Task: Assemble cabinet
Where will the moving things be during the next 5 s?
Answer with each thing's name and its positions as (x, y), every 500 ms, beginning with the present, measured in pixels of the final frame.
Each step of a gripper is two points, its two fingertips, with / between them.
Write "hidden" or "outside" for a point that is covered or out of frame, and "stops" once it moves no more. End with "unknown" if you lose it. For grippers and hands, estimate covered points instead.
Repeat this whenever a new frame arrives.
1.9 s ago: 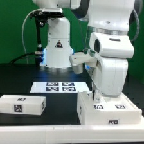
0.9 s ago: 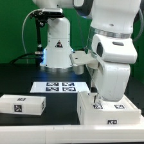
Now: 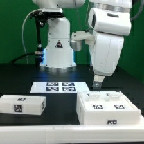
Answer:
gripper: (96, 86)/(93, 74) (91, 83)/(91, 73) (83, 75)/(93, 68) (80, 78)/(102, 76) (84, 80)/(111, 79) (86, 81)/(113, 79) (86, 83)/(114, 81) (77, 100)/(104, 99) (82, 103)/(110, 102) (83, 102)/(111, 100) (85, 105)/(112, 103)

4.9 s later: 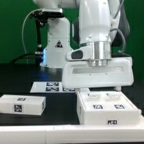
white cabinet body: (107, 108) (107, 108) (106, 108) (106, 106) (107, 100) (106, 96) (108, 95) (108, 95) (104, 94) (101, 98) (101, 98)
white cabinet door with handle: (95, 101) (95, 101) (95, 101) (94, 98) (94, 91) (94, 89) (96, 90) (97, 90) (90, 94) (81, 102) (79, 102)
white cabinet door with handle: (115, 101) (115, 101) (115, 101) (115, 98) (117, 92) (117, 89) (119, 90) (120, 91) (115, 96) (112, 104) (111, 103)
gripper: (84, 104)/(112, 103) (87, 105)/(111, 103) (94, 104)/(102, 104) (94, 102)/(101, 102) (100, 79)/(108, 79) (98, 75)/(106, 74) (100, 73)/(108, 72) (101, 73)/(109, 72) (104, 64)/(111, 64) (109, 66)/(116, 66) (99, 60)/(122, 59)

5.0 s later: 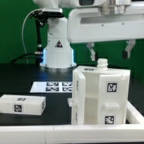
white rectangular cabinet top: (21, 105) (21, 105) (21, 105) (21, 105) (21, 105) (21, 105) (21, 105) (21, 105) (23, 104) (25, 102) (26, 102)
gripper: (99, 60)/(122, 59) (88, 54)/(122, 52) (66, 54)/(98, 52) (49, 56)/(81, 53) (26, 71)/(56, 67) (23, 77)/(48, 70) (21, 87)/(34, 77) (12, 99)/(26, 89) (11, 103)/(21, 95) (14, 99)/(16, 97) (16, 98)/(16, 98)

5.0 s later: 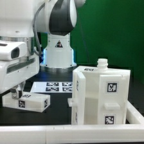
white rectangular cabinet top: (26, 102) (26, 102) (26, 102) (27, 102) (28, 100) (34, 88) (47, 62) (66, 41) (78, 40) (95, 40) (99, 50)
gripper: (16, 98)/(16, 98) (20, 97)/(24, 94) (19, 102)/(32, 92) (18, 107)/(31, 96) (19, 105)/(29, 97) (27, 83)/(37, 76) (34, 69)/(44, 65) (55, 44)/(65, 40) (61, 44)/(71, 41) (88, 41)/(94, 37) (92, 54)/(98, 49)

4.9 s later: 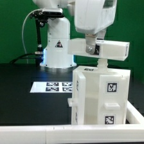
white cabinet body: (101, 98) (101, 98) (101, 97) (101, 98) (103, 97) stops
white cabinet door with handle: (79, 102) (79, 102) (81, 101) (81, 102) (83, 101) (84, 100) (83, 101) stops
white cabinet door with handle: (111, 103) (111, 103) (112, 103) (112, 104) (115, 103) (116, 103) (115, 103) stops
white rectangular cabinet top: (99, 49) (102, 53) (104, 58) (103, 60) (106, 59) (108, 59) stops
gripper: (91, 52)/(97, 47) (95, 56)/(101, 51) (97, 62)/(102, 56) (96, 64)/(101, 58) (99, 62)/(104, 57) (97, 63)/(106, 59) (97, 63)/(107, 60) (96, 63)/(107, 60) (95, 63)/(108, 60) (96, 61)/(111, 57) (101, 54)/(116, 53)

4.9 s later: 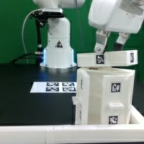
white cabinet door with handle: (83, 101) (80, 101) (80, 101) (81, 101) (83, 101) (85, 100) (86, 99) (85, 102) stops
white cabinet door with handle: (115, 103) (113, 104) (113, 104) (114, 104) (116, 104) (118, 104) (119, 104) (118, 104) stops
white rectangular cabinet top: (107, 58) (107, 60) (106, 60) (108, 60) (108, 61) (107, 60) (110, 60) (108, 61) stops
gripper: (101, 53)/(116, 51) (97, 61)/(114, 60) (99, 62)/(116, 60) (98, 62)/(117, 62) (97, 62)/(123, 63) (95, 62)/(120, 64) (99, 61)/(120, 64) (99, 61)/(121, 64) (94, 52)/(127, 53) (93, 50)/(131, 48) (97, 50)/(128, 46)

